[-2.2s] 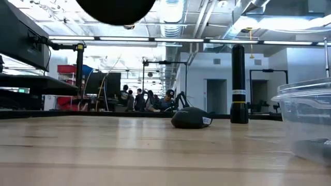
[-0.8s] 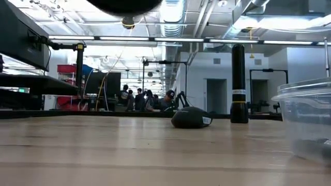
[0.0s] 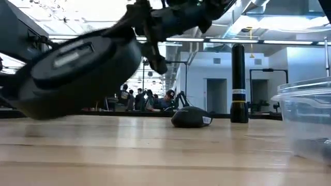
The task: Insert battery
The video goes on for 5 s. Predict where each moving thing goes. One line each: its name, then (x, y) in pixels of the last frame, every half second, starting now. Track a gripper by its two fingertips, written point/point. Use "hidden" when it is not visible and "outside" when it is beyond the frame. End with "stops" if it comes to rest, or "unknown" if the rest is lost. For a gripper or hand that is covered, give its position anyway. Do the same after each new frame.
round black wall clock: (71, 73) (62, 86) (55, 99) (56, 103) (58, 103) (61, 102) (62, 98) (59, 107) (58, 118) stops
right gripper: (102, 35)/(116, 59) (96, 55)/(109, 79) (93, 72)/(105, 96) (97, 74)/(109, 98) (99, 73)/(110, 98) (103, 73)/(114, 97) (102, 68)/(118, 91) (113, 76)/(128, 86) (146, 42)/(137, 8) outside outside

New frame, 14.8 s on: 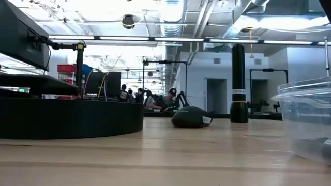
small copper-topped battery: hidden (98, 37) (78, 84) (72, 96) hidden hidden hidden hidden hidden hidden hidden
left gripper: outside (53, 23)/(52, 20) (20, 66)/(25, 62) (11, 87)/(17, 85) (12, 90)/(17, 87) (16, 74)/(20, 71) (76, 62)/(80, 59) (90, 90)/(94, 87) (92, 105)/(97, 103) (94, 105)/(98, 103) (88, 100)/(93, 98)
right gripper: outside (98, 37)/(102, 37) (76, 84)/(81, 85) (68, 97)/(73, 98) (68, 99)/(73, 99) (95, 64)/(88, 51) (124, 69)/(120, 63) (120, 92)/(118, 89) (116, 103)/(113, 101) stops

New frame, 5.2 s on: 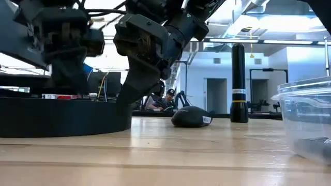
round black wall clock: (50, 117) (52, 118) (55, 119) (48, 118) (39, 117) (37, 116) (37, 116) (36, 115) (35, 114) (34, 116) (34, 117)
left gripper: (83, 97)/(88, 94) (86, 103)/(91, 100) (90, 105)/(95, 103) (77, 103)/(81, 101) (60, 70)/(64, 68) outside outside outside outside outside outside
right gripper: (117, 104)/(114, 102) (118, 105)/(115, 103) (124, 105)/(121, 103) (125, 100)/(122, 97) (111, 73)/(115, 79) (109, 40)/(116, 59) outside outside outside outside outside

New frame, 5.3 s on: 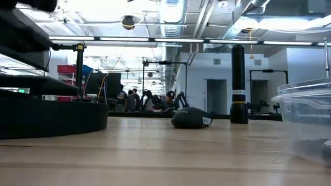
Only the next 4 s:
round black wall clock: (33, 118) (40, 117) (48, 116) (48, 117) (44, 115) (47, 85) (62, 37) (72, 17) (78, 4)
left gripper: outside outside outside (18, 105)/(8, 116) (23, 101)/(12, 118) (21, 98)/(10, 116) outside outside outside

